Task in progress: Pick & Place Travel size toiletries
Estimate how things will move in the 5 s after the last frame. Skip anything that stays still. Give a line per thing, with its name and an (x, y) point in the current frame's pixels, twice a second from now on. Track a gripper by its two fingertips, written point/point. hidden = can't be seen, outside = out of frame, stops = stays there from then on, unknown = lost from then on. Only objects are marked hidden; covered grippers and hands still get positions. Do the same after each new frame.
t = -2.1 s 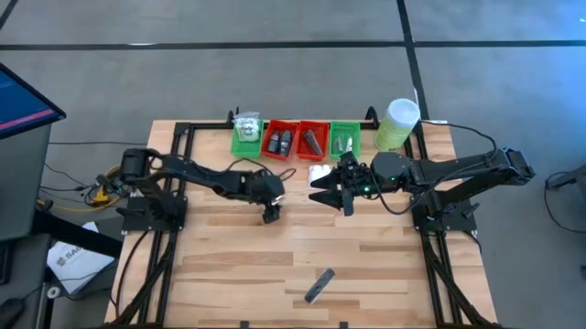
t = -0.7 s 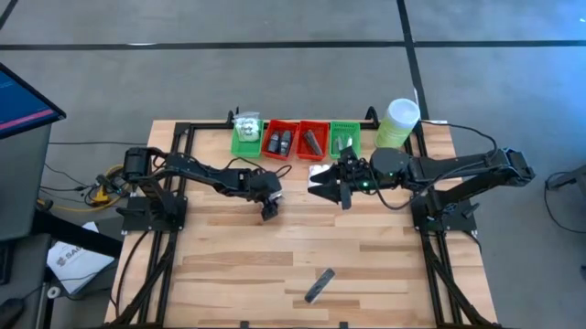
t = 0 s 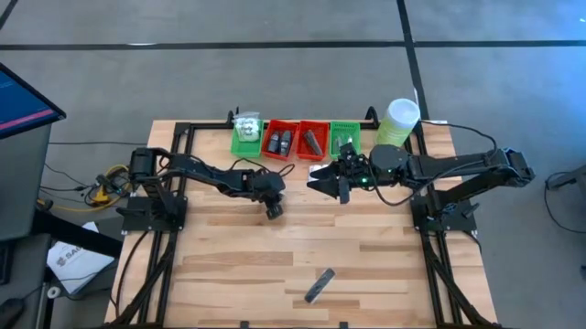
small silver toiletry packet: (277, 195) (277, 189) (280, 182) (276, 170) (275, 160) (276, 157) (280, 158) (286, 161) (285, 163) (285, 165) (299, 161)
robot's left gripper: (277, 200)/(278, 203) (278, 186)/(279, 187) (287, 181)/(288, 183) (281, 164)/(281, 165) (280, 154)/(280, 155) (280, 149)/(279, 150) (290, 156)/(290, 157) (291, 153)/(290, 154) (291, 156)/(291, 156) (291, 155)/(290, 158) (287, 148)/(287, 154)
robot's right gripper: (307, 185)/(309, 177) (306, 182)/(309, 174) (306, 170)/(308, 161) (300, 155)/(303, 147) (286, 157)/(290, 151) (279, 169)/(278, 162) (277, 160)/(277, 154) (277, 173)/(276, 166) (277, 170)/(277, 168) (277, 171)/(277, 170) (291, 168)/(292, 167)

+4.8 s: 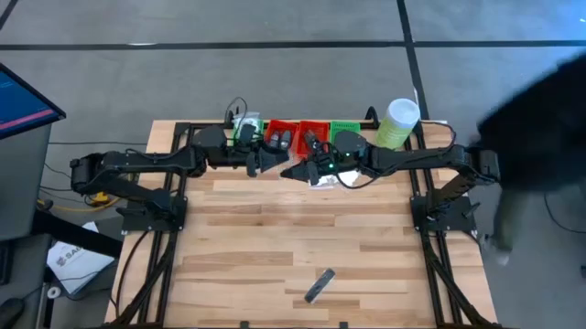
small silver toiletry packet: (287, 167) (319, 152) (341, 150) (341, 148) stops
robot's left gripper: (290, 152)/(289, 157) (286, 147)/(286, 153) (290, 169)/(289, 177) (291, 180)/(289, 189) (291, 179)/(289, 188) (290, 174)/(290, 183) (291, 175)/(290, 183) (288, 182)/(290, 188) (275, 209)/(275, 209) (264, 224)/(266, 229) (263, 225)/(266, 239)
robot's right gripper: (280, 173)/(281, 172) (313, 151)/(315, 151) (334, 145)/(337, 145) (338, 141)/(341, 140) (343, 143)/(347, 142) (344, 145)/(349, 144) (337, 144)/(344, 140) (332, 143)/(335, 141) (323, 190)/(323, 190) (308, 224)/(308, 221) (308, 230)/(308, 218)

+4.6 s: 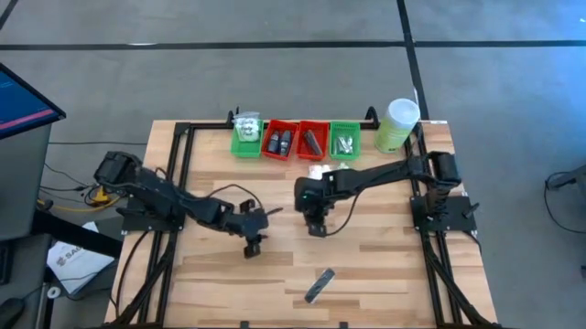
bag of cotton balls: (344, 175) (344, 175) (344, 175) (344, 175) (344, 175) (344, 175) (343, 178) (336, 193) (330, 207) (327, 217) (329, 220)
robot's left gripper: (266, 227)/(268, 235) (264, 227)/(267, 239) (280, 260)/(280, 261) (301, 280)/(301, 280) (301, 270)/(304, 275) (308, 236)/(308, 236) (297, 216)/(297, 216) (296, 186)/(296, 186) (295, 181)/(295, 181) (294, 206)/(294, 206) (294, 213)/(294, 214)
robot's right gripper: (307, 226)/(307, 221) (311, 232)/(311, 221) (334, 251)/(334, 251) (333, 280)/(333, 280) (328, 269)/(327, 266) (333, 199)/(333, 199) (340, 176)/(340, 176) (350, 191)/(350, 191) (334, 226)/(334, 226) (336, 218)/(336, 218) (341, 228)/(340, 224)

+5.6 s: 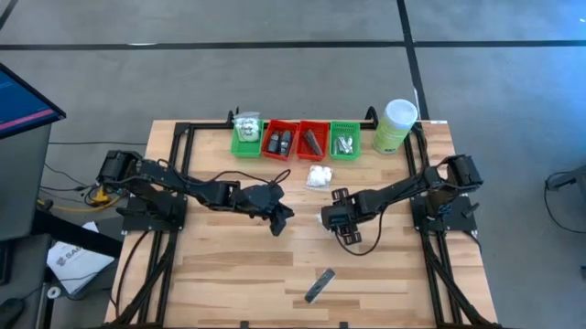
bag of cotton balls: (330, 219) (326, 215) (317, 220) (317, 219) (318, 218) (314, 212) (312, 211) (308, 209) (305, 211) (301, 209) (294, 196)
robot's left gripper: (293, 212)/(294, 215) (292, 211)/(294, 214) (292, 210)/(293, 213) (292, 216)/(293, 221) (299, 195)/(301, 212) (299, 206)/(299, 223) (299, 201)/(300, 218) (299, 207)/(300, 210) (292, 220)/(292, 220) (293, 211)/(293, 211) (289, 201)/(289, 201)
robot's right gripper: (340, 224)/(337, 213) (335, 216)/(335, 215) (326, 219)/(326, 219) (329, 218)/(329, 218) (325, 220)/(325, 220) (320, 211)/(320, 211) (317, 211)/(317, 211) (315, 210)/(315, 210) (311, 189)/(309, 188) (309, 204)/(304, 196) (318, 206)/(315, 195)

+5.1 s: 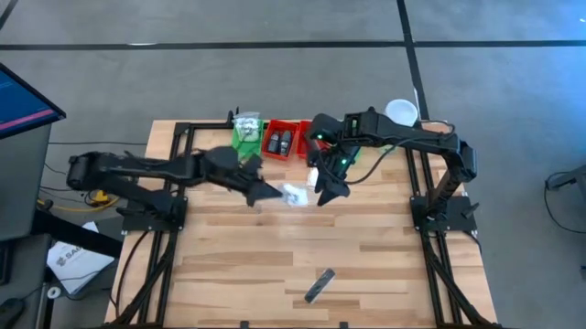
bag of cotton balls: (293, 195) (256, 147) (249, 127) (250, 130) (249, 133) stops
robot's left gripper: (284, 196)/(284, 196) (247, 148)/(247, 148) (240, 125)/(240, 125) (242, 129)/(242, 129) (241, 135)/(241, 135) (242, 127)/(242, 128) (242, 110)/(245, 119) (244, 114)/(249, 121) (261, 171)/(264, 176) (279, 238)/(279, 239) (288, 280)/(288, 280)
robot's right gripper: (318, 205)/(316, 194) (315, 196)/(313, 185) (315, 196)/(312, 185) (314, 196)/(311, 184) (314, 196)/(310, 184) (314, 195)/(310, 184) (314, 195)/(310, 184) (319, 200)/(316, 189) (331, 232)/(326, 219) (329, 261)/(326, 243) (339, 283)/(336, 267)

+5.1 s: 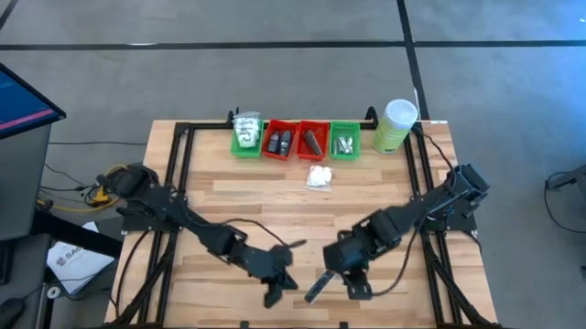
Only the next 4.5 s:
black comb in sleeve: (320, 285) (320, 285) (318, 285) (316, 284) (313, 283) (310, 277) (307, 270) (306, 269) (310, 266) (322, 239)
robot's left gripper: (297, 286)/(297, 286) (329, 293)/(329, 293) (317, 295)/(317, 295) (305, 290)/(305, 290) (301, 265)/(301, 265) (298, 240)/(298, 240) (301, 226)/(301, 226) (294, 260)/(294, 260) (300, 269)/(300, 269) (316, 238)/(316, 238)
robot's right gripper: (344, 285)/(342, 273) (367, 295)/(367, 295) (364, 292)/(364, 292) (357, 269)/(357, 269) (353, 254)/(353, 254) (338, 217)/(338, 217) (337, 207)/(337, 207) (335, 203)/(335, 203) stops

